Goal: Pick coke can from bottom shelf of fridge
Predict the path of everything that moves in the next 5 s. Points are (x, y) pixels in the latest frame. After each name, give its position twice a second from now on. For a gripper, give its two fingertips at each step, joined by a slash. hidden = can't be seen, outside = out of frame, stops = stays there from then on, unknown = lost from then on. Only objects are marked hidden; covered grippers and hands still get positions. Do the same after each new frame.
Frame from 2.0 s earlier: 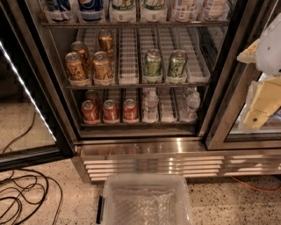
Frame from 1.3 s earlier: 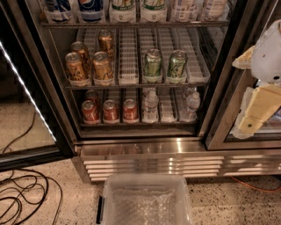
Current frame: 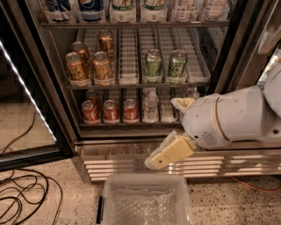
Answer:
robot gripper: (148, 165)/(172, 101) (119, 164)/(154, 107) (103, 162)/(142, 114) (100, 164)/(140, 117) (95, 166)/(137, 122) (91, 170)/(130, 126) (87, 170)/(126, 130) (85, 166)/(124, 130) (82, 162)/(122, 131) (84, 155)/(124, 129) (88, 149)/(129, 126)

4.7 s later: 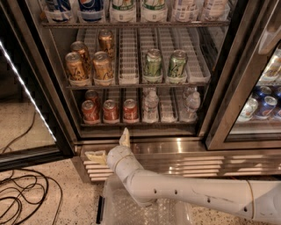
robot gripper: (85, 153)/(126, 128) (89, 147)/(131, 125) (91, 143)/(133, 122) (92, 140)/(133, 120) (97, 133)/(131, 118) (103, 128)/(131, 117) (106, 127)/(133, 118) (109, 124)/(132, 118) (113, 119)/(131, 116) (115, 116)/(132, 114) (119, 116)/(135, 114)

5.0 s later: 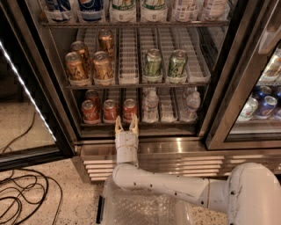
robot gripper: (119, 116)/(135, 114) (117, 114)/(137, 113) (117, 113)/(138, 111) (119, 112)/(138, 110) (120, 109)/(139, 108) (120, 106)/(140, 105) (121, 105)/(141, 104) (121, 106)/(140, 104) (121, 108)/(140, 106) (117, 110)/(137, 106) (116, 110)/(136, 102)

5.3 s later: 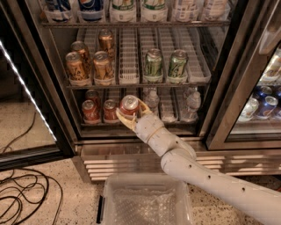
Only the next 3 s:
red coke can: (129, 106) (104, 132) (71, 181) (88, 178) (107, 163) (128, 143) (140, 129)
robot gripper: (117, 109)/(137, 98) (92, 139)/(109, 120) (62, 193)/(72, 165) (79, 191)/(88, 162) (97, 176)/(107, 148) (117, 154)/(127, 128) (127, 140)/(139, 114)

